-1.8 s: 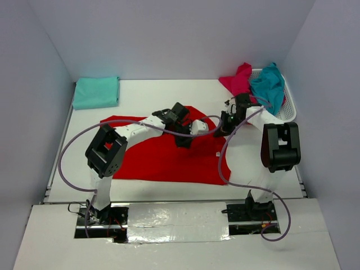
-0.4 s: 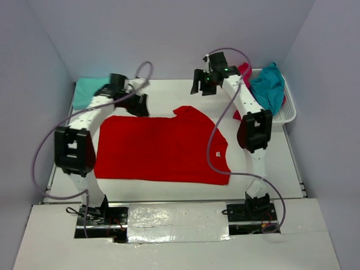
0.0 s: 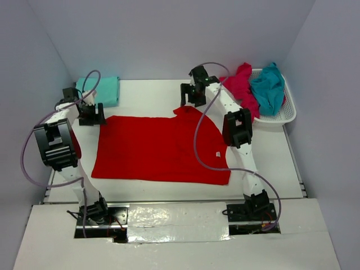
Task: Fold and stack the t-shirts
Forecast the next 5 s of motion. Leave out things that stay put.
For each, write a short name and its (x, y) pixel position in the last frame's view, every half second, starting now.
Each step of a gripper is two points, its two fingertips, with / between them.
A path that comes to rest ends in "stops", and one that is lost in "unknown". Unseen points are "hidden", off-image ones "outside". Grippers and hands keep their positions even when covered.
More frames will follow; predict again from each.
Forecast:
robot's left gripper: (94, 124)/(107, 124) (101, 126)/(110, 125) (108, 126)/(108, 126) (107, 127)/(107, 127) (103, 122)/(107, 122) (102, 121)/(108, 122) (102, 119)/(109, 119) (102, 119)/(108, 120) (102, 118)/(108, 118) (101, 115)/(108, 116) (108, 119)/(115, 120)
robot's right gripper: (182, 107)/(194, 107) (189, 114)/(189, 114) (173, 135)/(183, 133) (177, 134)/(183, 132) (176, 128)/(184, 126) (176, 126)/(183, 123) (166, 143)/(171, 139) (168, 141)/(172, 138) (169, 140)/(169, 140) (174, 132)/(174, 132) (172, 136)/(175, 134)

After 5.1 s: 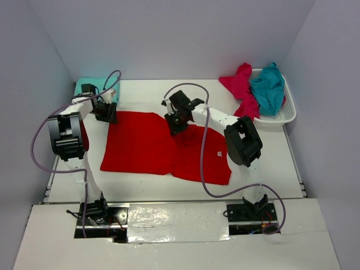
robot's left gripper: (110, 121)/(117, 123) (107, 117)/(116, 118) (108, 118)/(118, 119) (106, 115)/(117, 116) (109, 113)/(120, 113) (118, 118)/(118, 118) (110, 115)/(110, 115) (109, 136)/(109, 136) (109, 125)/(109, 125) (112, 102)/(112, 102) (110, 119)/(110, 119)
robot's right gripper: (172, 135)/(174, 134) (177, 132)/(177, 132) (193, 124)/(193, 124) (207, 108)/(207, 108) (207, 108)/(207, 108) (210, 107)/(210, 107) (227, 122)/(227, 122) (232, 139)/(232, 139) (233, 144)/(233, 144) (228, 104)/(228, 104) (222, 139)/(222, 139)

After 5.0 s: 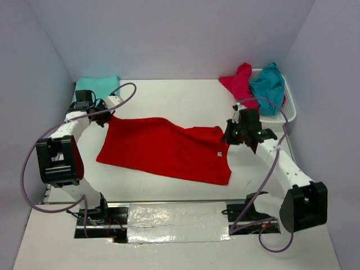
robot's left gripper: (110, 119)/(110, 119) (106, 124)/(106, 124) (96, 126)/(106, 138) (106, 115)/(110, 119) (109, 131)/(109, 131) (108, 132)/(108, 132) (108, 132)/(108, 132) (107, 132)/(107, 132) (101, 124)/(108, 129) (98, 117)/(106, 120) (109, 122)/(118, 125)
robot's right gripper: (222, 139)/(222, 139) (228, 154)/(228, 154) (220, 159)/(236, 162) (210, 133)/(218, 134) (205, 135)/(212, 136) (207, 138)/(207, 138) (190, 152)/(190, 152) (178, 169)/(183, 167) (199, 137)/(207, 138) (216, 129)/(223, 132) (215, 129)/(225, 133)

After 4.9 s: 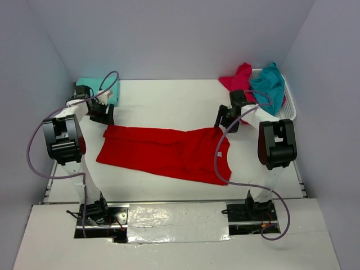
red t-shirt: (167, 153) (167, 148) (167, 144) stops
robot's left gripper: (104, 121)/(114, 124) (110, 128)/(110, 128) (101, 129)/(101, 129) (94, 112)/(103, 115) (99, 133)/(107, 136) (100, 137)/(107, 138) (98, 134)/(104, 135) (103, 138)/(103, 138) (103, 145)/(103, 145) (102, 140)/(102, 140) (102, 140)/(102, 140)
robot's right gripper: (215, 128)/(225, 132) (221, 131)/(221, 131) (214, 112)/(217, 113) (210, 110)/(223, 112) (212, 122)/(226, 124) (214, 135)/(227, 138) (214, 138)/(227, 140) (214, 138)/(227, 141) (214, 147)/(226, 150) (209, 149)/(216, 150) (209, 149)/(215, 151)

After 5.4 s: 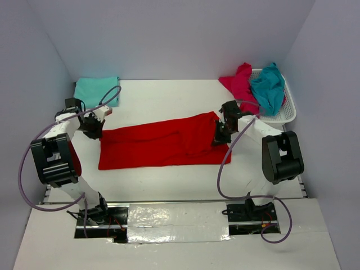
robot's left gripper: (102, 136)/(102, 136) (98, 105)/(98, 105) (104, 117)/(104, 117) (99, 127)/(99, 127) (96, 133)/(107, 143) (127, 98)/(129, 101) (193, 124)/(194, 132) (203, 126)/(205, 133) (205, 125)/(207, 134) (207, 129)/(207, 132) (207, 131)/(207, 131)
robot's right gripper: (212, 145)/(212, 145) (210, 98)/(210, 98) (218, 112)/(218, 112) (220, 128)/(220, 128) (219, 132)/(219, 132) (209, 109)/(209, 109) (204, 109)/(204, 109) (203, 111)/(203, 111) stops

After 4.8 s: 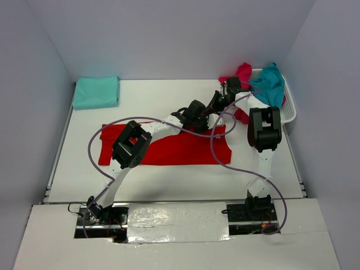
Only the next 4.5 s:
red t-shirt: (166, 141) (166, 141) (166, 142) (166, 142) (166, 142) (166, 142) (165, 142) (163, 140) (153, 135) (153, 135)
robot's left gripper: (207, 131)/(207, 131) (202, 127)/(202, 127) (192, 132)/(192, 132) (183, 149)/(183, 149) (184, 150)/(180, 159) (149, 113)/(150, 116) (97, 122)/(107, 125) (104, 134)/(104, 134) (106, 158)/(108, 161) (89, 155)/(99, 160)
robot's right gripper: (203, 113)/(203, 113) (210, 112)/(210, 112) (217, 134)/(217, 134) (213, 154)/(213, 154) (210, 156)/(218, 159) (214, 152)/(229, 159) (217, 158)/(224, 162) (218, 148)/(218, 148) (199, 104)/(208, 107) (199, 102)/(214, 107)

